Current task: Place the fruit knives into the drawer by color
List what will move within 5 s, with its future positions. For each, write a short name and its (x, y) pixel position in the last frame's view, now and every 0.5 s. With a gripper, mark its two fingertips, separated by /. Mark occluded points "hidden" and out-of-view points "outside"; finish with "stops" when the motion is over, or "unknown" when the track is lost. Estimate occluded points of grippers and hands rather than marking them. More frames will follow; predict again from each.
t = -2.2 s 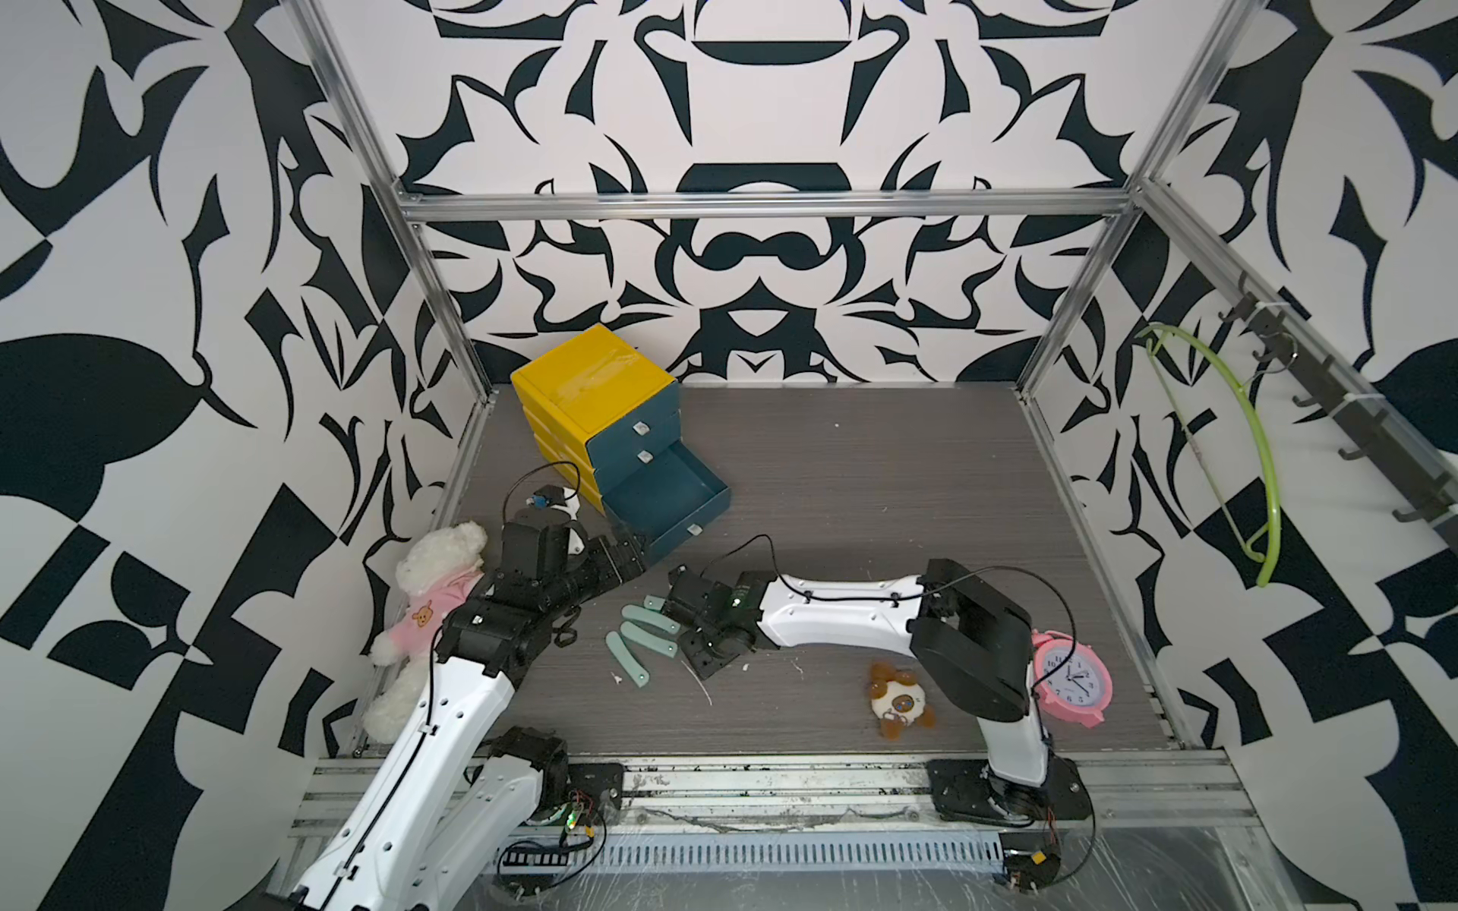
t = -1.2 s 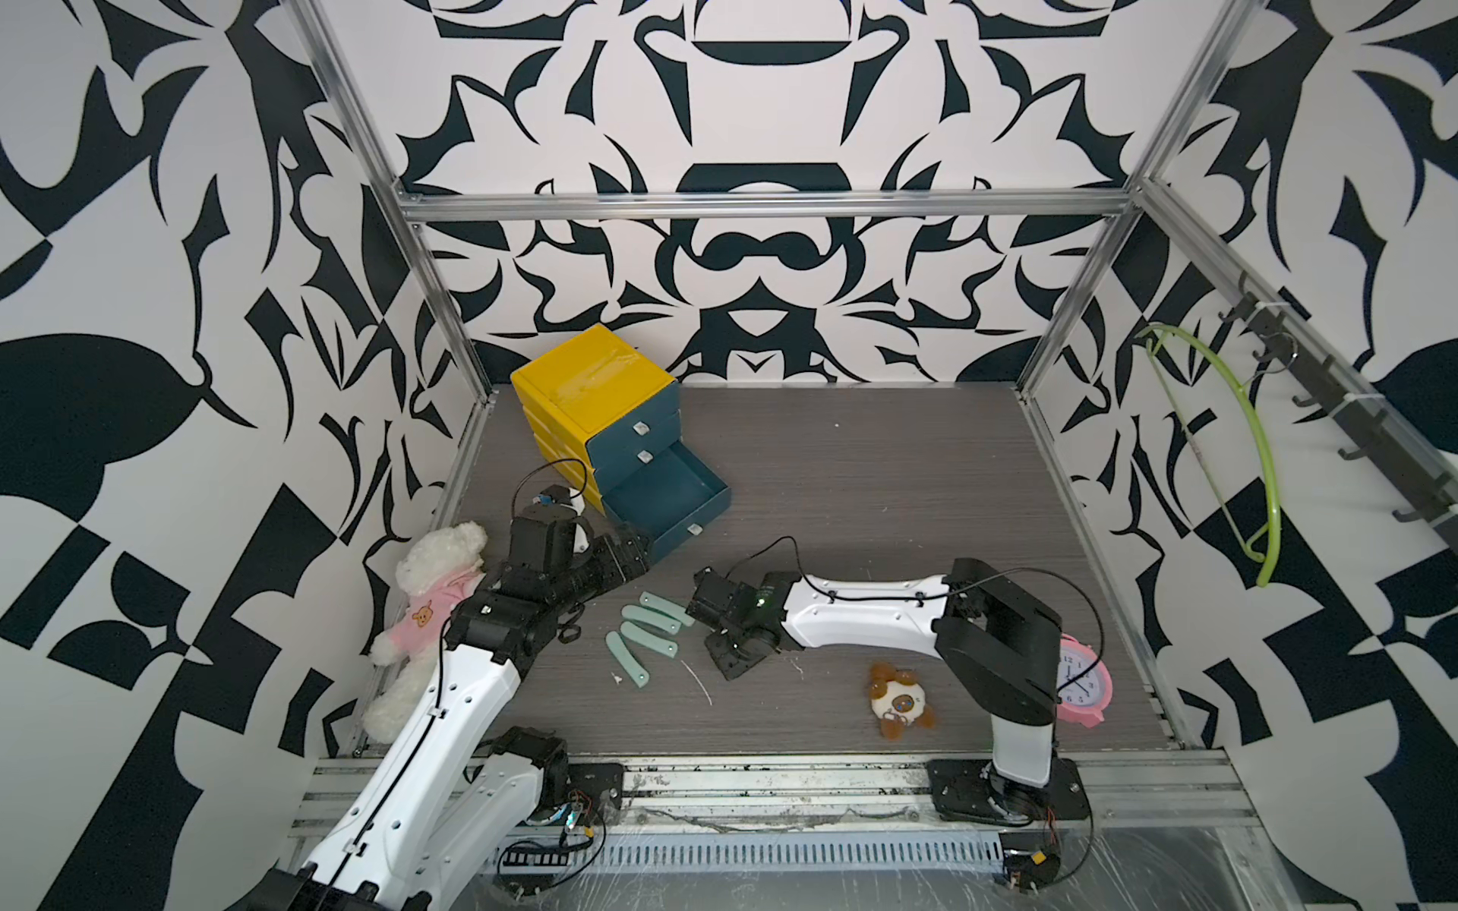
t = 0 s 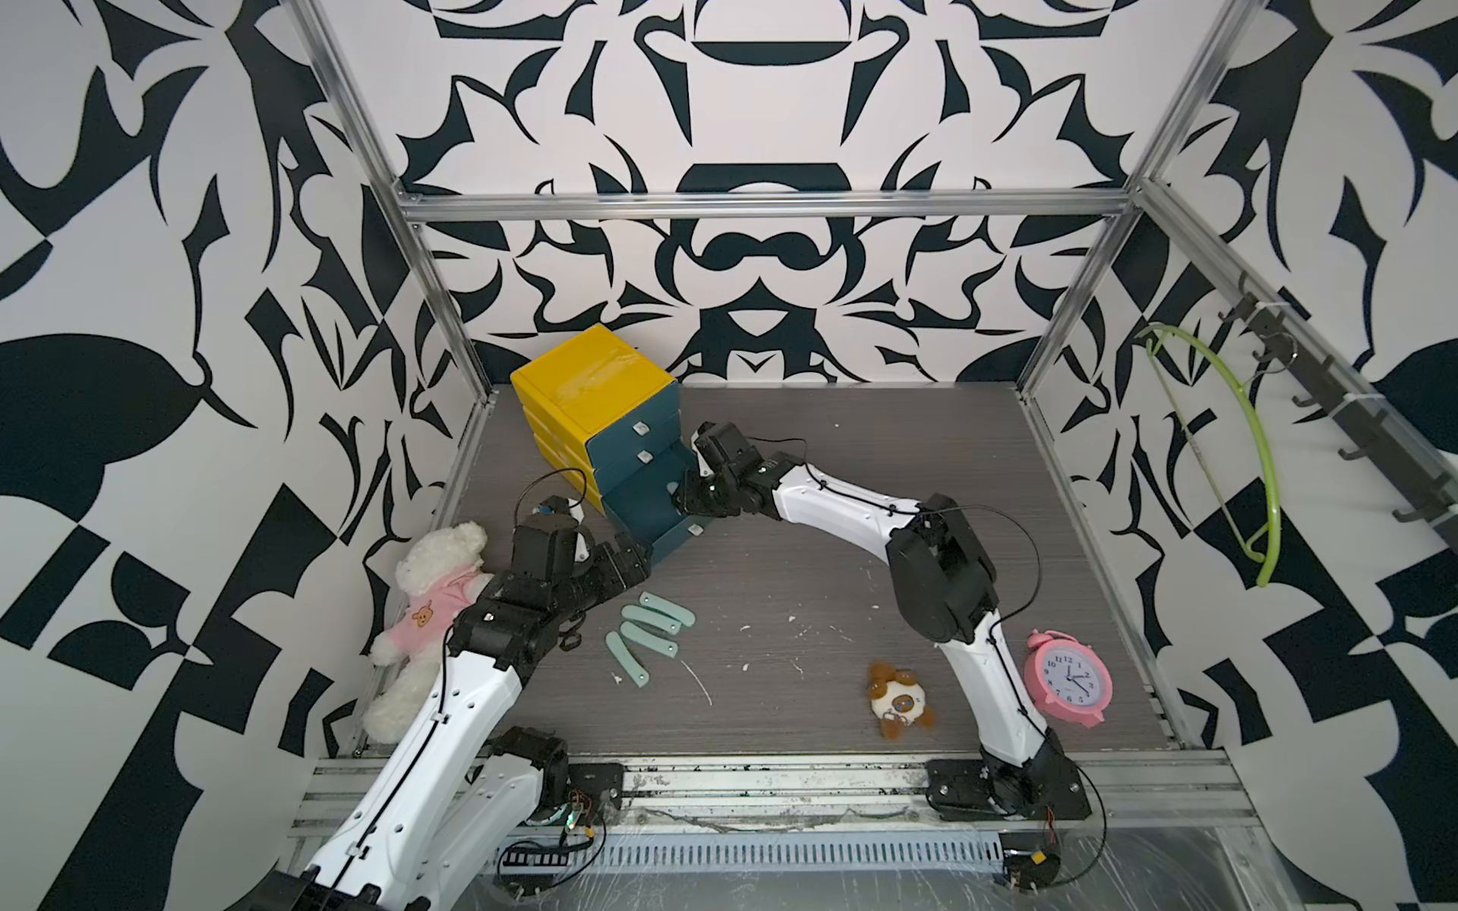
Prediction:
mint green fruit knife: (627, 658) (627, 658) (627, 658) (627, 658) (627, 658) hidden hidden hidden hidden (672, 506) (672, 506)
left gripper: (636, 544)/(649, 572) (644, 573)/(654, 599) (652, 601)/(658, 626) (627, 653)/(638, 656) (620, 663)/(634, 655) (640, 612)/(652, 606) (665, 548)/(676, 547) (683, 498)/(694, 501) (684, 487)/(700, 491) (676, 486)/(696, 498) (663, 494)/(677, 524)
right gripper: (679, 503)/(679, 490) (710, 532)/(707, 515) (740, 560)/(736, 540) (765, 578)/(759, 558) (774, 586)/(767, 564) (774, 588)/(768, 565) (774, 588)/(768, 565) (775, 589)/(770, 566) (775, 590)/(770, 567) (747, 605)/(739, 583) (684, 645)/(672, 624)

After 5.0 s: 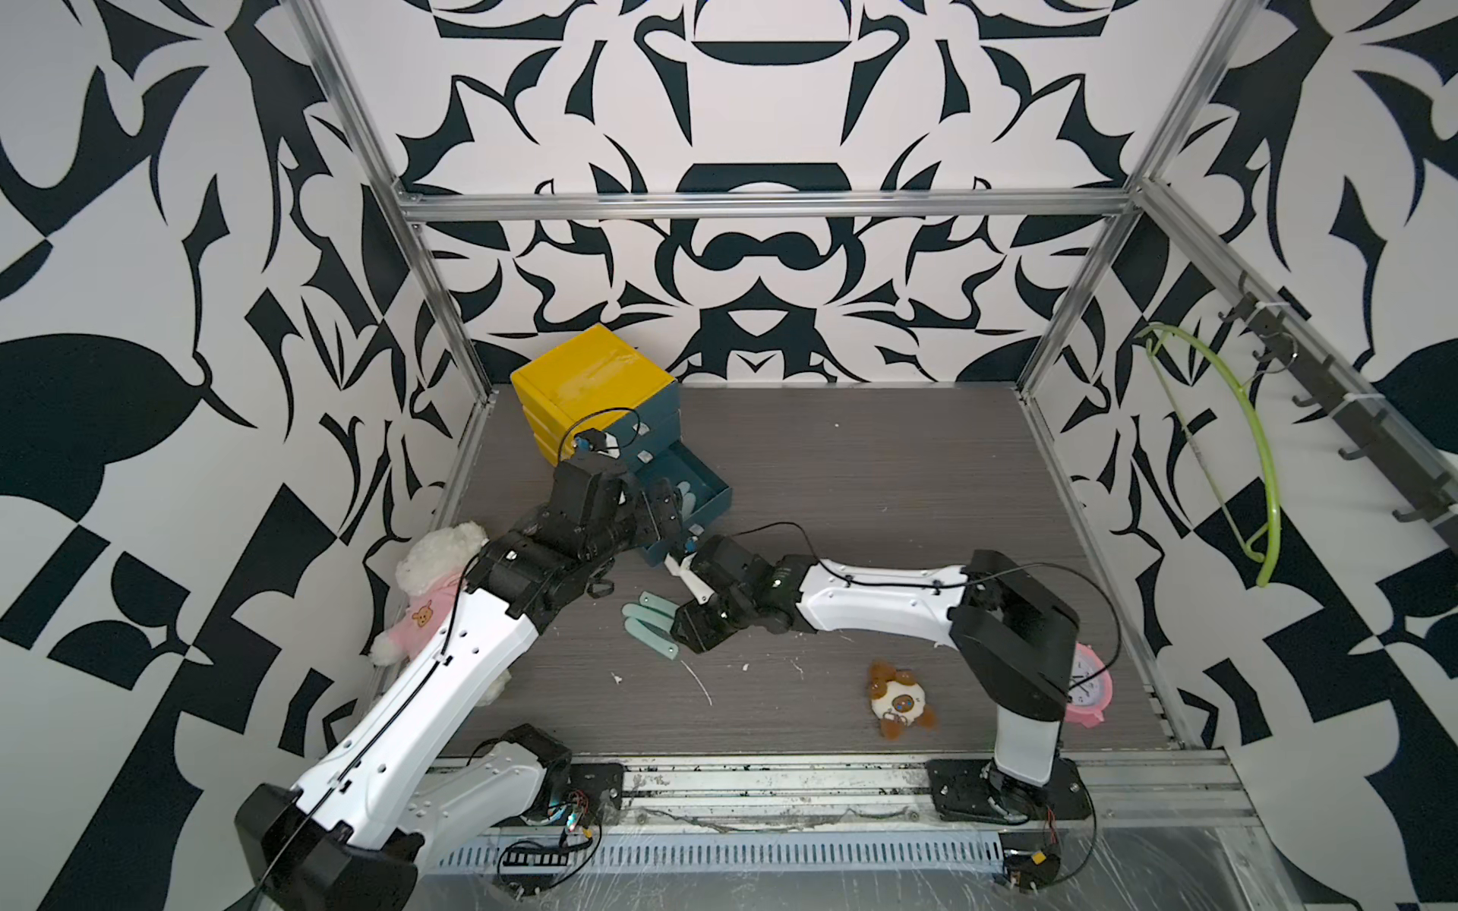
mint green fruit knife: (649, 638) (649, 638) (645, 638) hidden (663, 638) (681, 627) (695, 537) (687, 507) (674, 496) stops
left gripper: (663, 494)/(677, 524) (647, 501)/(658, 533) (645, 506)/(656, 535) (645, 506)/(656, 535) (646, 511)/(658, 541) (647, 527)/(658, 555) (647, 553)/(658, 580) (651, 562)/(661, 590) (656, 567)/(665, 597) (661, 567)/(670, 597) (668, 569)/(677, 597)
right gripper: (684, 645)/(672, 624) (663, 660)/(652, 638) (649, 654)/(645, 633) (651, 653)/(648, 639) (670, 654)/(667, 640) (696, 650)/(694, 636) (709, 563)/(709, 550) (696, 524)/(697, 510) (677, 501)/(679, 487) (702, 499)/(699, 474) (740, 553)/(735, 529)

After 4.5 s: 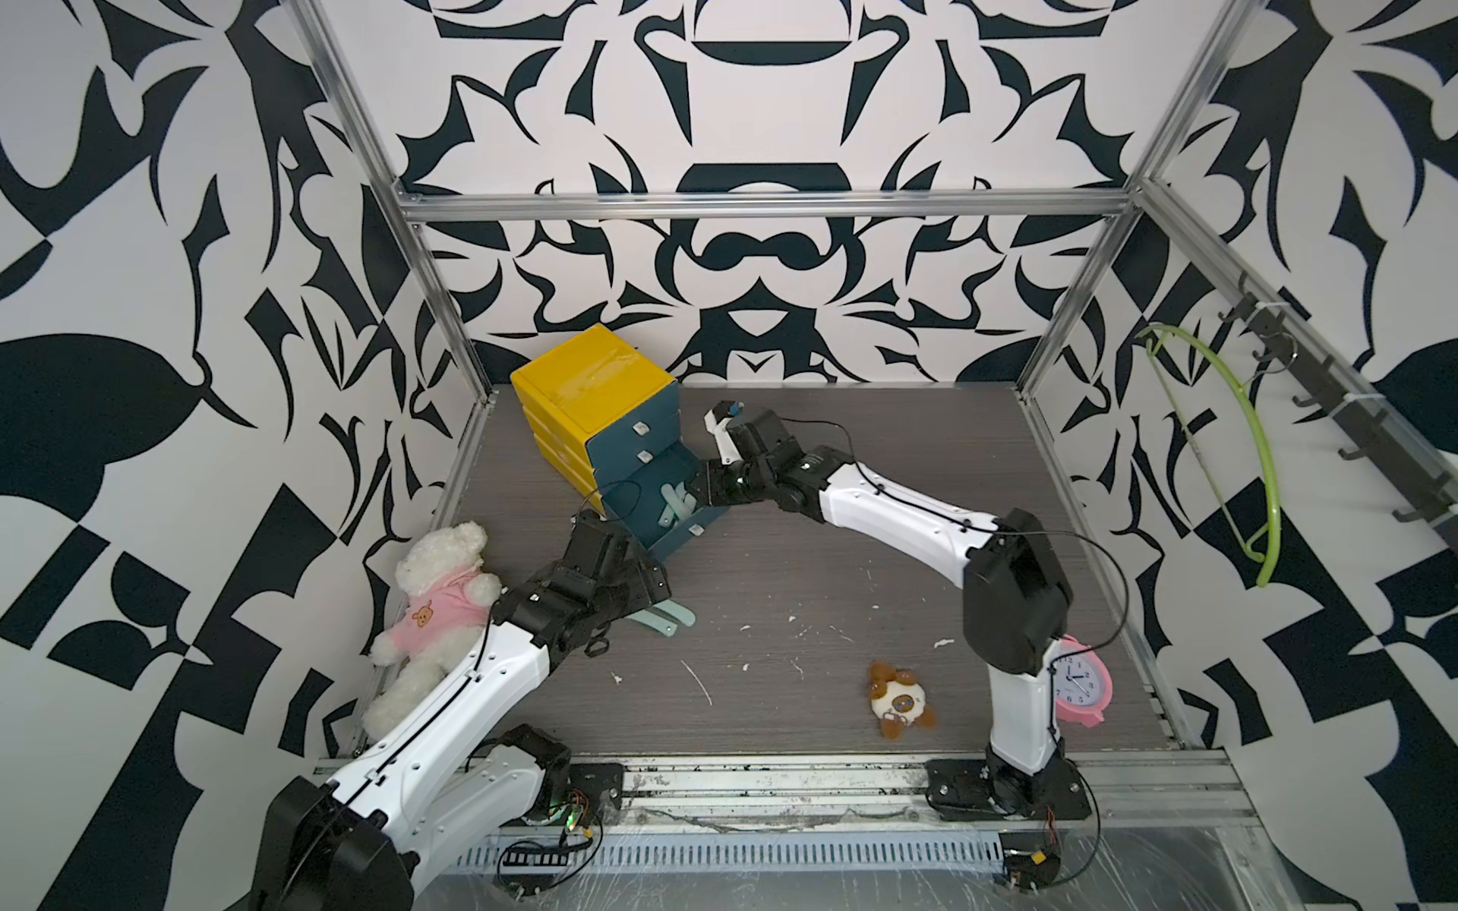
mint green fruit knife: (647, 619) (647, 619) (647, 619) (649, 629) (653, 649) hidden hidden hidden (663, 658) hidden hidden
left gripper: (661, 567)/(670, 597) (668, 569)/(677, 597) (669, 566)/(678, 594) (667, 583)/(675, 609) (671, 608)/(669, 635) (656, 645)/(675, 653) (659, 655)/(677, 660) (663, 654)/(678, 658) (669, 629)/(682, 633) (684, 542)/(696, 543) (693, 506)/(704, 506)
right gripper: (702, 499)/(699, 474) (740, 553)/(735, 529) (765, 582)/(758, 560) (771, 577)/(764, 554) stops

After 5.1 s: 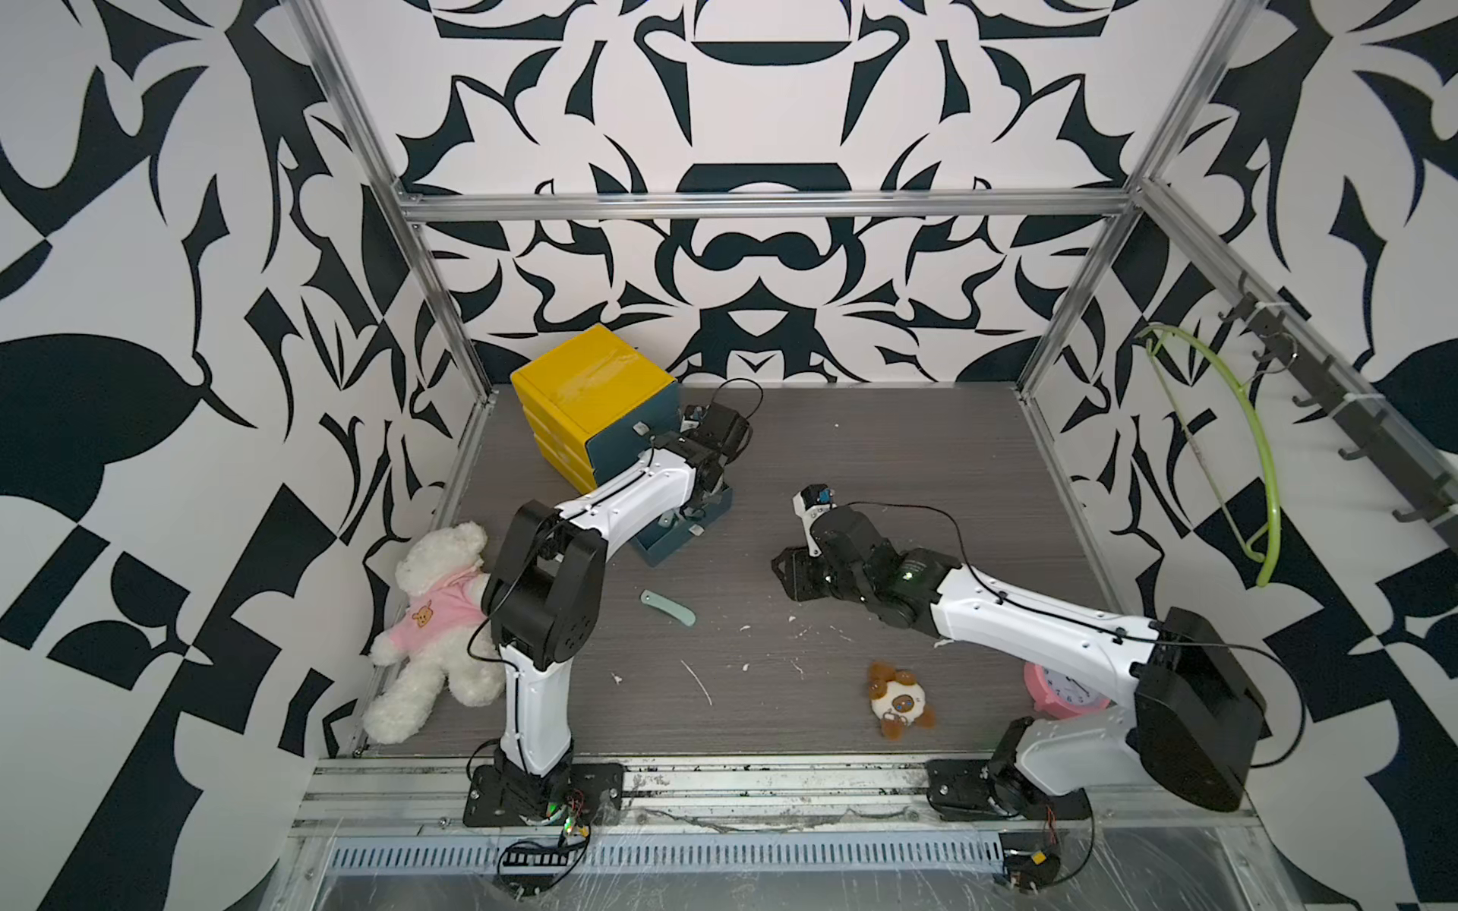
mint green fruit knife: (667, 608) (667, 608) (667, 608) (667, 608) (667, 608) hidden hidden hidden (711, 526) (678, 495) (672, 498)
left gripper: (695, 499)/(706, 499) (695, 501)/(711, 501) (708, 485)/(729, 478) (665, 556)/(677, 583) (633, 576)/(647, 608) (632, 578)/(645, 608) (634, 578)/(647, 608) (639, 580)/(653, 610) (644, 588)/(656, 618) (643, 592)/(654, 621) (641, 557)/(653, 585)
right gripper: (779, 585)/(772, 560) (777, 585)/(770, 560) (774, 588)/(768, 565) (711, 604)/(702, 583) (672, 622)/(665, 599) (664, 622)/(661, 604) (672, 627)/(670, 612) (705, 627)/(701, 614) (717, 570)/(714, 556) (683, 516)/(684, 502) (691, 503)/(691, 483)

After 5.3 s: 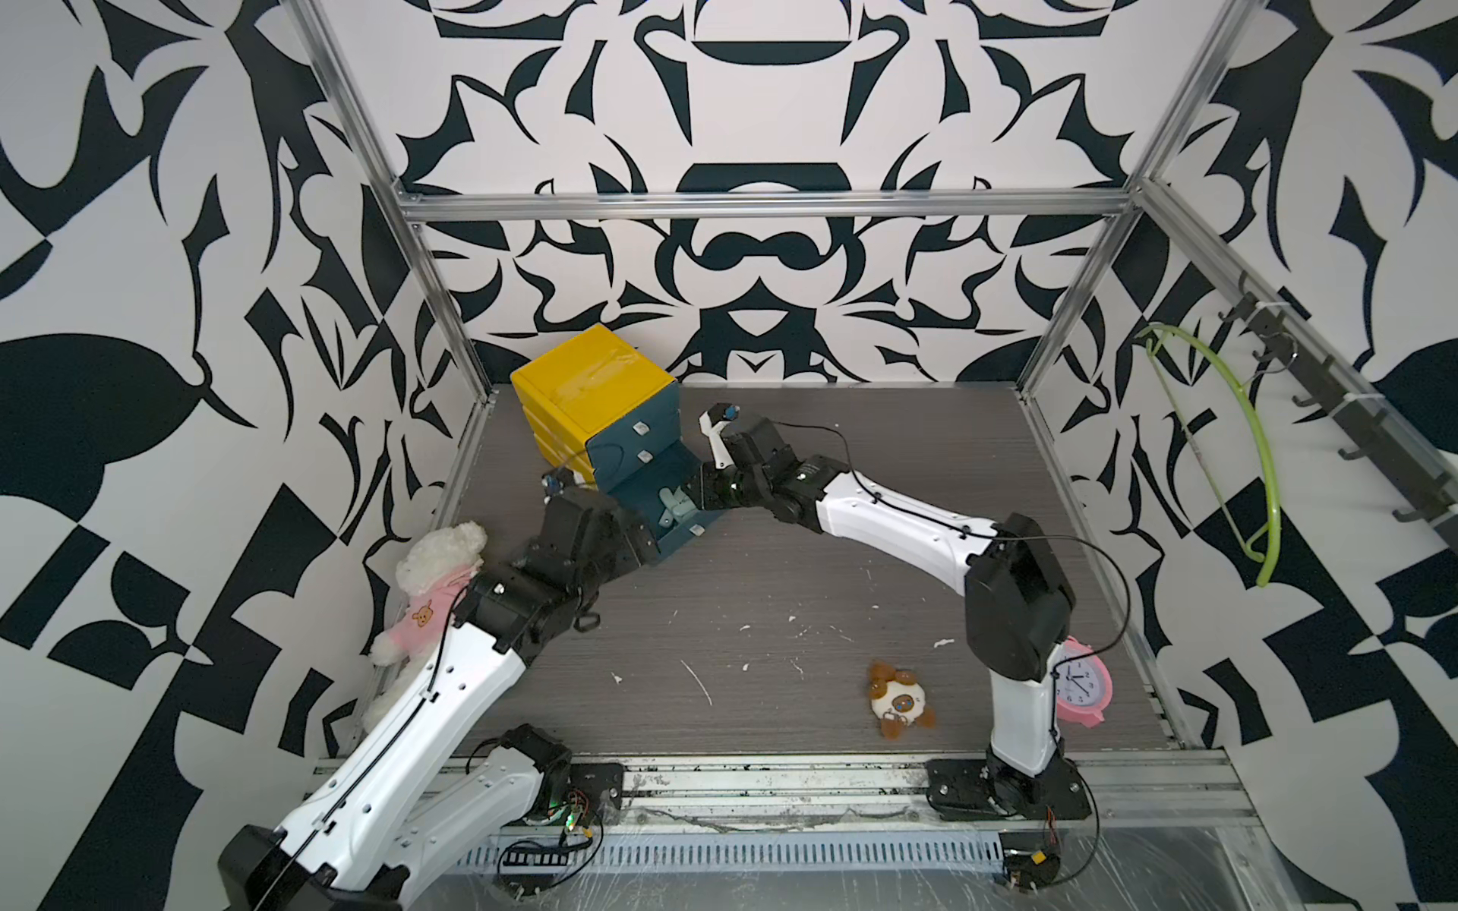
teal drawer: (665, 501) (665, 501) (665, 501) (656, 492) (642, 478) (633, 468) stops
left gripper: (640, 531)/(652, 558) (624, 376)/(633, 403) (611, 389)/(617, 412) (609, 393)/(616, 416) (608, 395)/(615, 418) (613, 394)/(619, 418) (620, 392)/(629, 420) (626, 417)/(637, 449) (622, 473)/(631, 500) (616, 491)/(623, 518) (611, 509)/(617, 536)
right gripper: (704, 501)/(702, 476) (724, 549)/(720, 528) (718, 547)/(711, 528) (691, 529)/(684, 514) (666, 511)/(659, 498) (651, 499)/(644, 488) (654, 495)/(647, 482) (696, 503)/(689, 486) (786, 508)/(778, 485) (861, 509)/(855, 482) (902, 529)/(899, 501)

